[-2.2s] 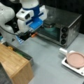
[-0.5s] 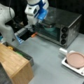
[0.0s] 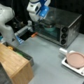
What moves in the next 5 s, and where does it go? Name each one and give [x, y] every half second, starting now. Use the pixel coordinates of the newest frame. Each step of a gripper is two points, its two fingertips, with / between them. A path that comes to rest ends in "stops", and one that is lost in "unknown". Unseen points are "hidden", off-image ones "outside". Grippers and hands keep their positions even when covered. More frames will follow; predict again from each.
glass oven door: [46, 31] [46, 31] [46, 31] [46, 31] [43, 33] [42, 36] [40, 40] [39, 43] stops
gripper: [41, 20]/[47, 12] [45, 19]/[50, 11] [46, 21]/[51, 13] [45, 23]/[49, 15] [41, 28]/[45, 19] [36, 36]/[39, 26] [33, 44]/[36, 35] [31, 44]/[34, 35] [32, 41]/[34, 32] [36, 39]/[37, 30] [37, 38]/[37, 29]

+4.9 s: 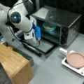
gripper: [37, 38]/[37, 29] [39, 37]/[37, 28] [39, 36]/[37, 27] [40, 35]/[38, 27] [42, 36]/[40, 27] [42, 36]/[40, 28] [43, 36]/[41, 27] [43, 35]/[41, 27] [43, 36]/[41, 27] [43, 34]/[41, 29] [42, 32]/[42, 30]

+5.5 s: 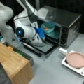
metal oven tray: [49, 32] [48, 33] [47, 34] [46, 34] [46, 35] stops
teal bowl: [48, 28] [47, 28] [46, 29] [45, 29] [45, 30] stops
orange toy food: [46, 29] [45, 30] [43, 30] [43, 31] [42, 32] stops
gripper: [40, 33]/[40, 32] [38, 34]/[38, 34] [37, 35]/[37, 34] [36, 35]/[36, 35] [37, 37]/[36, 34] [37, 39]/[35, 32] [37, 40]/[35, 31] [36, 40]/[35, 31] [37, 36]/[38, 27] [37, 37]/[39, 28] [38, 39]/[41, 31]

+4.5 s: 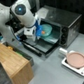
teal bowl: [45, 30] [45, 30] [45, 30] [45, 30] [44, 30] [44, 31] [44, 32] [45, 31] [45, 30] [45, 31] [44, 32]
gripper: [37, 37]/[39, 28] [38, 39]/[41, 31] [39, 40]/[42, 32] [39, 40]/[43, 32] [39, 40]/[43, 32] [40, 38]/[42, 35] [41, 37]/[41, 37] [41, 37]/[41, 36] [42, 35]/[42, 35] [41, 35]/[42, 35] [41, 36]/[41, 36]

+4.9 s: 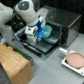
teal bowl: [44, 31] [44, 33] [44, 38] [49, 42] [50, 45] [55, 54] [60, 63] [62, 70] [63, 75] [63, 79] [62, 81]
gripper: [41, 36]/[41, 36] [40, 37]/[40, 37] [39, 42]/[39, 42] [43, 46]/[43, 46] [44, 50]/[44, 50] [49, 59]/[49, 58] [54, 69]/[54, 68] [56, 78]/[56, 77] [58, 83]/[58, 83] outside outside/[60, 82]

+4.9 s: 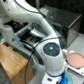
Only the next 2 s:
gripper: outside/[60, 83] outside/[62, 80] outside/[62, 73] [55, 71]/[63, 60] [50, 55]/[59, 46]

